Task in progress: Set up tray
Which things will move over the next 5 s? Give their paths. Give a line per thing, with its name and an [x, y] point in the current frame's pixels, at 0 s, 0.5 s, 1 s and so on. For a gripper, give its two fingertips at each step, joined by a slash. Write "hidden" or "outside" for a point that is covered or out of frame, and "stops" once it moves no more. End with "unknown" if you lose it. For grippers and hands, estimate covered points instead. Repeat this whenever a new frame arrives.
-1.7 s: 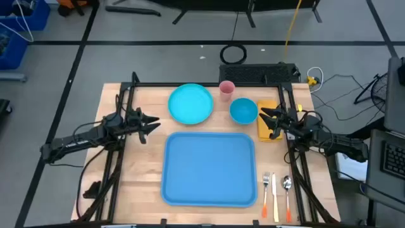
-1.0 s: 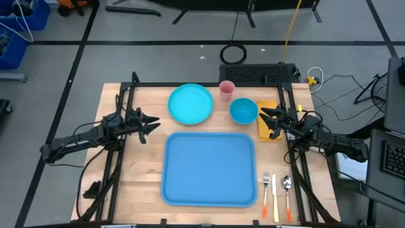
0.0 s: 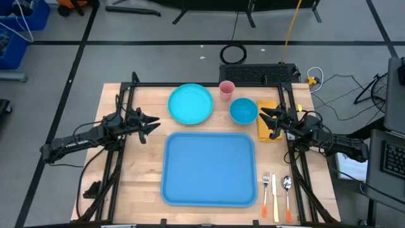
robot's right gripper: [259, 114]/[260, 110] [259, 114]/[260, 110] [259, 114]/[260, 110] [259, 114]/[260, 110] [260, 114]/[261, 109] [264, 94]/[268, 92] [245, 67]/[249, 64] [236, 75]/[240, 72] [235, 81]/[239, 78] [234, 84]/[238, 81] [233, 84]/[237, 81]

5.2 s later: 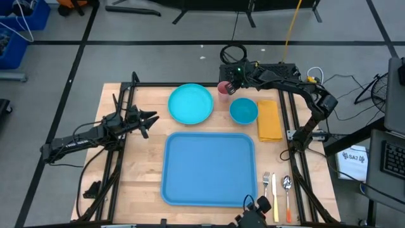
pink cup: [225, 91] [224, 91] [223, 91] [222, 90] [209, 102] [196, 115] [196, 116] stops
robot's left gripper: [157, 113]/[159, 117] [157, 113]/[159, 117] [157, 113]/[159, 117] [157, 113]/[159, 117] [159, 115]/[160, 118] [170, 112]/[172, 114] [182, 113]/[185, 116] [190, 112]/[194, 116] [192, 107]/[195, 111] [194, 109]/[195, 109] [193, 111]/[193, 111]
robot's right gripper: [232, 81]/[236, 78] [229, 84]/[233, 82] [228, 88]/[232, 85] [227, 88]/[227, 87] [209, 94]/[209, 94] [198, 107]/[198, 107] stops

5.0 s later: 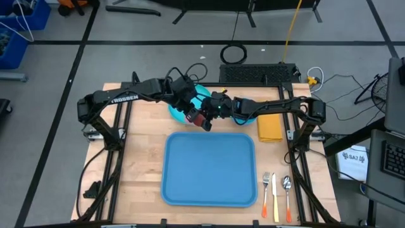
pink cup: [196, 118] [196, 121] [197, 120] [197, 118] [194, 120] [190, 124] [184, 133] [177, 141] [175, 145] stops
robot's left gripper: [193, 111]/[193, 111] [194, 115]/[196, 117] [193, 114]/[197, 119] [195, 114]/[196, 115] [194, 114]/[194, 115] [187, 118]/[187, 118] [182, 130]/[182, 130] [173, 133]/[173, 133] [172, 136]/[172, 136] [174, 135]/[175, 138] [175, 130]/[177, 134]
robot's right gripper: [197, 109]/[197, 109] [196, 109]/[196, 109] [196, 107]/[196, 107] [198, 105]/[198, 105] [197, 107]/[197, 106] [198, 103]/[199, 101] [213, 95]/[214, 93] [225, 95]/[226, 93] stops

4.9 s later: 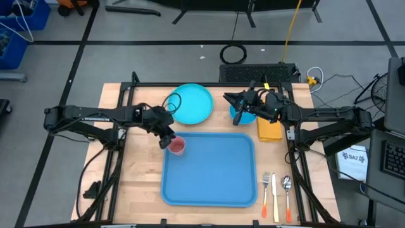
turquoise plate: [190, 104] [190, 104] [190, 104] [190, 104] [190, 104] [190, 104] [190, 104] [189, 108] [191, 114] [196, 154] [201, 183]
robot's left gripper: [175, 132]/[176, 136] [165, 108]/[168, 110] [170, 105]/[173, 106] [172, 104]/[174, 106] [171, 105]/[174, 106] [167, 105]/[170, 106] [168, 108]/[172, 109] [171, 106]/[171, 106] [174, 95]/[175, 95] [184, 136]/[184, 136] [189, 164]/[190, 164]
robot's right gripper: [225, 94]/[226, 93] [225, 95]/[226, 94] [225, 98]/[226, 97] [259, 102]/[259, 101] [259, 110]/[259, 110] [258, 113]/[258, 113] stops

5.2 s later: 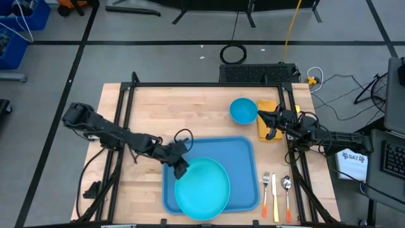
robot's left gripper: [190, 165]/[190, 166] [189, 167]/[189, 168] [192, 166]/[192, 166] [194, 159]/[194, 159] [199, 159]/[199, 159] [194, 158]/[194, 158] [192, 158]/[193, 162] [194, 158]/[195, 164] [198, 170]/[198, 171] [198, 178]/[198, 178] [191, 181]/[191, 181]

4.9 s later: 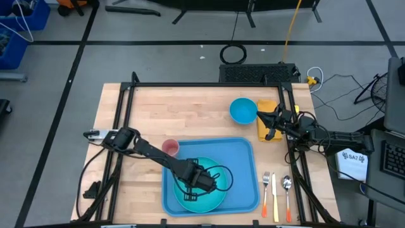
robot's left gripper: [193, 181]/[193, 181] [188, 182]/[188, 182] [184, 182]/[184, 182] [183, 181]/[183, 182] [195, 164]/[195, 166] [192, 146]/[192, 148] [177, 126]/[177, 128] stops
robot's right gripper: [257, 114]/[257, 114] [257, 114]/[257, 114] [257, 114]/[257, 114] [257, 114]/[257, 114] [256, 114]/[256, 114] [255, 115]/[255, 115] [264, 99]/[264, 99] [259, 92]/[259, 92] [258, 101]/[262, 99] [256, 106]/[260, 104] [252, 108]/[254, 107]

